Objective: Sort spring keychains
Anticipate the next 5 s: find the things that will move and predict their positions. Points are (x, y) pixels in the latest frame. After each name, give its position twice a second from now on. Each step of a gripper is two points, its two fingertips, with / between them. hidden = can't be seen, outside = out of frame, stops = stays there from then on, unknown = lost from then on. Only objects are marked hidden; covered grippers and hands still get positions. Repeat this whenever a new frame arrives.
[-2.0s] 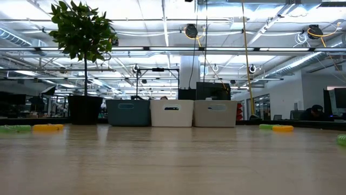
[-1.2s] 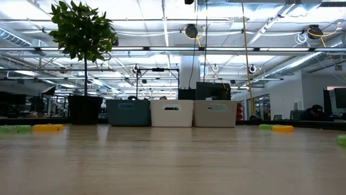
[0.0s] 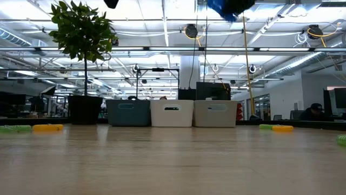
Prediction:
blue spring keychain: (221, 8) (219, 36) (217, 57) (208, 81) (213, 107) hidden hidden hidden hidden hidden hidden
robot's left gripper: outside outside outside outside outside (137, 1)/outside (138, 4)/outside (138, 4)/outside (139, 5)/outside (138, 6)/outside (123, 8)/outside
robot's right gripper: (221, 15)/(221, 15) (215, 50)/(215, 50) (217, 60)/(217, 60) (209, 84)/(209, 84) (209, 110)/(209, 110) (211, 115)/(210, 115) (209, 115)/(207, 112) (201, 92)/(201, 87) (182, 48)/(184, 51) (174, 7)/(173, 18) outside/(172, 5)

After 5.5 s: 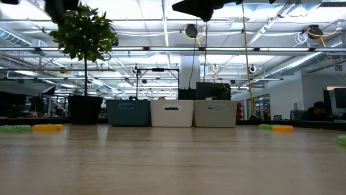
blue spring keychain: hidden hidden hidden hidden hidden (24, 118) (104, 51) hidden hidden hidden hidden
robot's left gripper: (54, 22)/outside outside outside outside outside outside (119, 26)/(119, 25) outside outside outside outside
robot's right gripper: outside/(173, 7) outside/(173, 8) outside/(173, 8) outside/(173, 3) outside/(173, 1) outside/(173, 0) outside/(173, 2) outside outside outside outside

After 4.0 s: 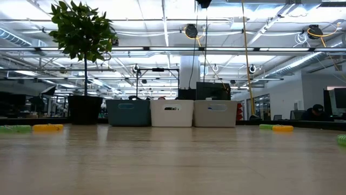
blue spring keychain: hidden hidden hidden hidden hidden hidden (224, 33) (219, 57) (213, 81) (210, 95) hidden
robot's right gripper: outside outside outside outside outside outside (224, 41)/(224, 41) (217, 62)/(217, 62) (212, 71)/(212, 71) (210, 107)/(210, 107) (207, 111)/(206, 110)

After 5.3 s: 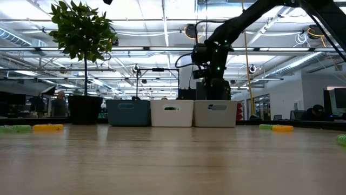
robot's left gripper: outside outside outside (107, 7)/outside (103, 12)/outside stops
robot's right gripper: (210, 105)/(208, 104) (210, 83)/(208, 82) (204, 69)/(201, 69) (174, 30)/(172, 36) (180, 16)/(177, 24) (203, 34)/(202, 34) (232, 67)/(234, 68) (244, 87)/(251, 89) (251, 103)/(259, 103) (259, 122)/(268, 120) (265, 132)/(271, 131)

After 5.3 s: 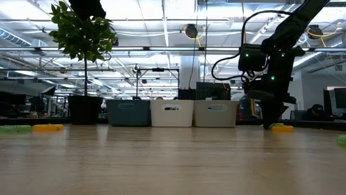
green spring keychain: (272, 126) (274, 109) (250, 94) (227, 78) (204, 63) hidden hidden hidden hidden hidden hidden
robot's right gripper: (269, 132)/(269, 131) (267, 109)/(267, 109) (236, 79)/(236, 79) (209, 53)/(209, 53) (198, 62)/(198, 62) (182, 80)/(182, 80) (171, 103)/(171, 103) (171, 111)/(171, 111) (170, 108)/(170, 106) (171, 86)/(172, 85) (207, 75)/(207, 74)

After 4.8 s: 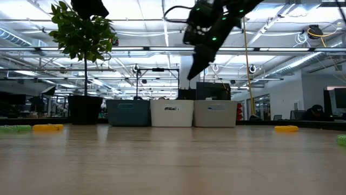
green spring keychain: (343, 140) (343, 140) (343, 140) (343, 140) (343, 140) (343, 140) hidden hidden (322, 40) (267, 16) (221, 41)
robot's left gripper: (106, 13)/outside (113, 9)/outside (113, 10)/outside (113, 10)/outside (112, 11)/outside (109, 15)/outside (104, 10)/outside (104, 10)/outside (104, 10)/outside (104, 10)/outside (106, 13)/outside
robot's right gripper: (187, 79)/(188, 79) (237, 65)/(235, 66) (280, 51)/(274, 56) (315, 55)/(303, 62) (336, 101)/(318, 100) outside/(339, 131) outside outside (311, 54)/(311, 54) (262, 26)/(262, 26) (213, 39)/(213, 39)

